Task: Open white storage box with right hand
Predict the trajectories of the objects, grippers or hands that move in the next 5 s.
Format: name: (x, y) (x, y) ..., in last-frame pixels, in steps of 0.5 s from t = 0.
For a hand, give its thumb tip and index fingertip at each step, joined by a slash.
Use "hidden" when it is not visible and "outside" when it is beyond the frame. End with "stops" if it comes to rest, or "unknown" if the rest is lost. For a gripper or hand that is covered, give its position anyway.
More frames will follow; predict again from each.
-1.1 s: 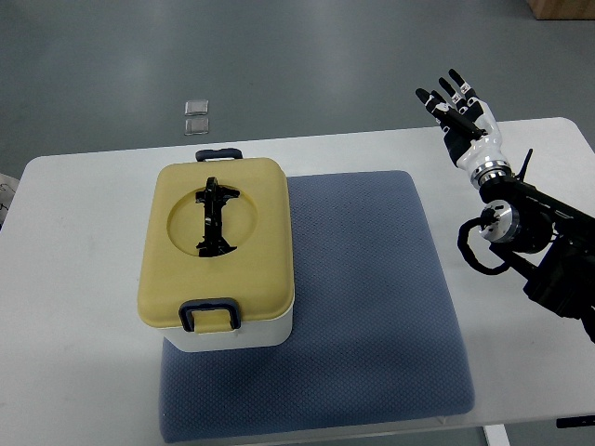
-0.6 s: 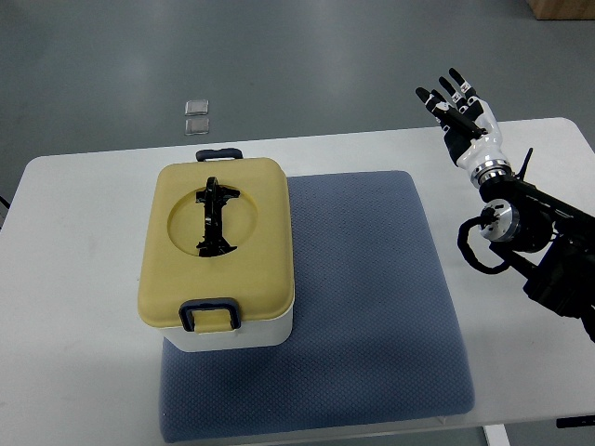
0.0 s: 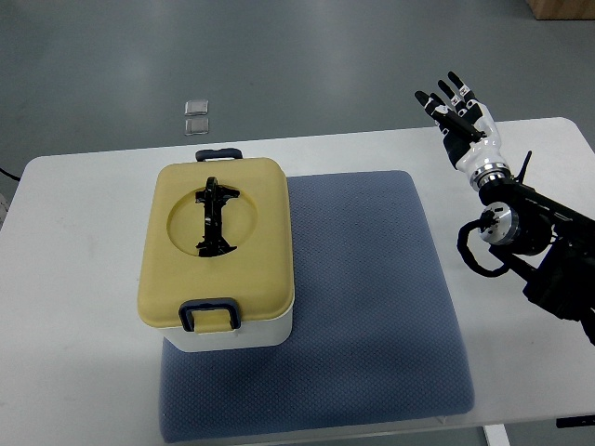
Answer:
yellow box lid with black handle: (217, 241) (217, 241) (217, 241) (217, 241) (217, 241) (217, 241) (217, 241) (217, 241) (212, 231) (200, 206) (251, 155)
white and black robot hand: (436, 111)/(451, 74) (441, 104)/(456, 65) (415, 79)/(433, 33) (353, 75)/(359, 32) (305, 133)/(275, 108) (257, 192)/(192, 185) (235, 216)/(171, 219) (231, 218)/(192, 224) (225, 204)/(199, 212) (214, 167)/(186, 173) (275, 109)/(247, 113)

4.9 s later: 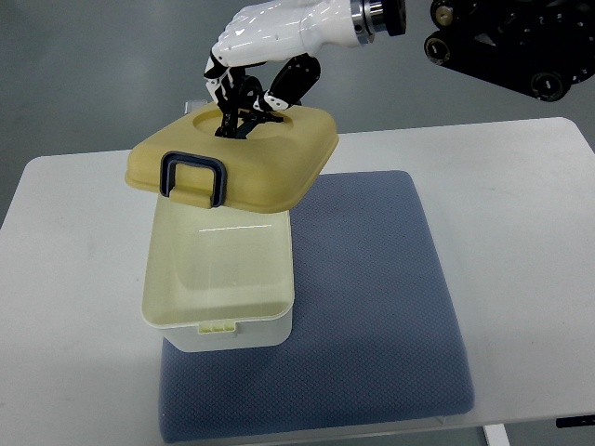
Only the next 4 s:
yellow box lid with black handle: (235, 154) (315, 160) (355, 183) (368, 218) (390, 241) (382, 242) stops
white and black robot hand: (259, 106)/(229, 111) (338, 120)/(316, 123) (383, 150)/(364, 150) (398, 190)/(380, 189) (404, 219)/(386, 221) (402, 218)/(379, 212) (402, 220)/(348, 173) (383, 124)/(388, 63) (450, 110)/(457, 68)

